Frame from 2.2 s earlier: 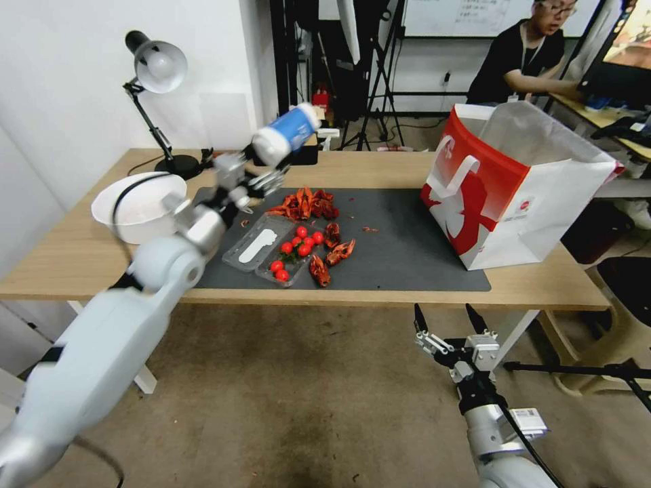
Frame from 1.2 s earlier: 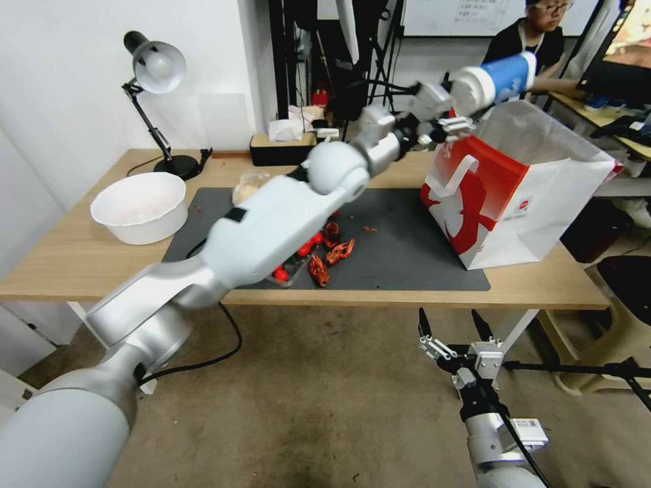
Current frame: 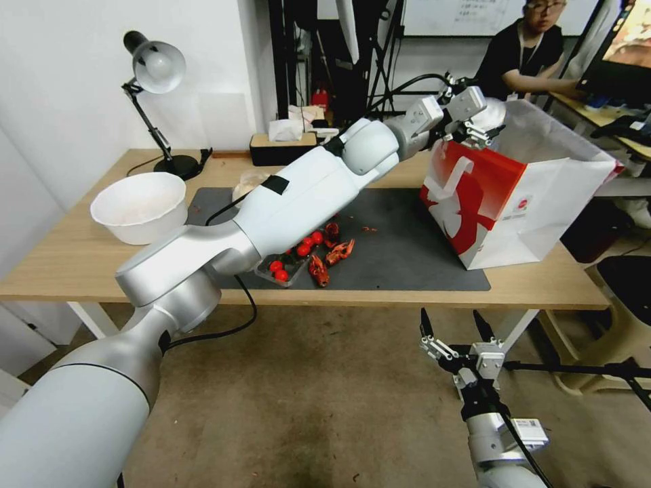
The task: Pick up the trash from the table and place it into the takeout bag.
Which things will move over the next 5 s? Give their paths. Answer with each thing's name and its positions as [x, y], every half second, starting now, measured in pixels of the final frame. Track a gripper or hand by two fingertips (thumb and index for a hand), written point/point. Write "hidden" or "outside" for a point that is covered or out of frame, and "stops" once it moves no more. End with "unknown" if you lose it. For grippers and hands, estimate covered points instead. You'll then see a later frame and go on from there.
robot's left gripper: [480, 79]/[506, 124] [447, 79]/[483, 116] [336, 116]/[376, 137] [279, 172]/[320, 186] [225, 213]/[269, 221] [170, 274]/[220, 273] [186, 250]/[233, 249] [208, 216]/[251, 215] [224, 194]/[264, 194] [230, 187]/[267, 188] [234, 184]/[269, 185]

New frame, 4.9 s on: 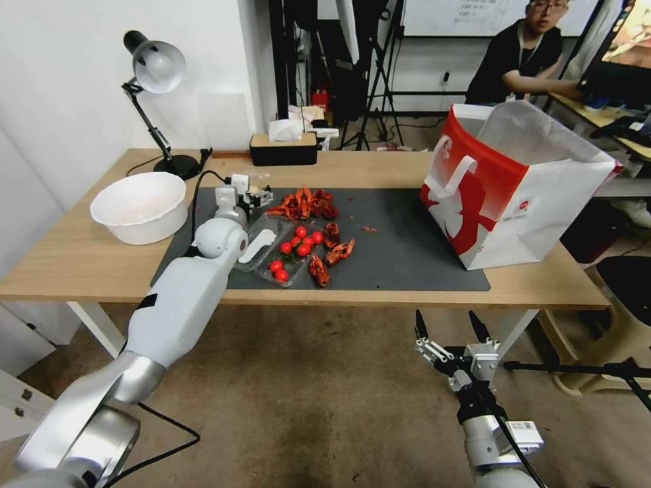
bun in clear plastic bag: [249, 193] [249, 193] [250, 191] [270, 166] [290, 140] [393, 99] [486, 73] [521, 85] [523, 100] hidden hidden
robot's left gripper: [232, 184]/[268, 185] [230, 186]/[265, 188] [233, 189]/[267, 190] [238, 192]/[256, 193] [285, 144]/[287, 144] [389, 103]/[391, 103] [490, 79]/[493, 79] [513, 98]/[516, 99] [511, 107]/[514, 109] [500, 106]/[530, 119] [490, 101]/[541, 123]

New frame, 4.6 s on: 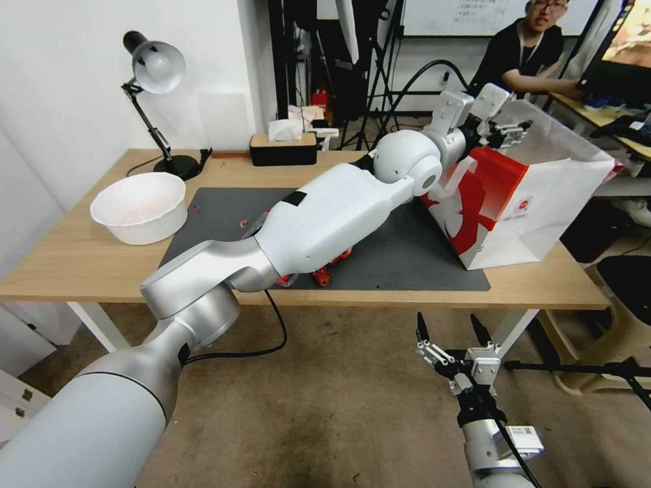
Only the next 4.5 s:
hand on the left: [581, 87]/[589, 97] [581, 87]/[589, 97] [581, 87]/[589, 97] [582, 88]/[590, 98] [543, 72]/[548, 78] [490, 103]/[489, 109] [486, 100]/[482, 107] [501, 72]/[497, 81] [461, 83]/[457, 91] [475, 84]/[470, 93]
hand on the right: outside outside outside outside [525, 89]/[528, 97] [539, 101]/[544, 107] [545, 101]/[549, 109] [546, 69]/[544, 79] outside outside
robot's left gripper: [496, 105]/[533, 121] [486, 98]/[538, 119] [420, 110]/[466, 127] [347, 147]/[387, 160] [295, 155]/[337, 164] [220, 187]/[265, 190] [172, 249]/[221, 245] [157, 294]/[210, 288] [168, 303]/[218, 297] [176, 304]/[226, 300]
robot's right gripper: [473, 314]/[421, 312] [472, 314]/[421, 312] [471, 314]/[420, 313] [471, 314]/[419, 313] [469, 314]/[417, 313] [465, 314]/[413, 313] [464, 312]/[412, 312] [458, 306]/[408, 308] [449, 294]/[403, 299] [449, 299]/[403, 302]

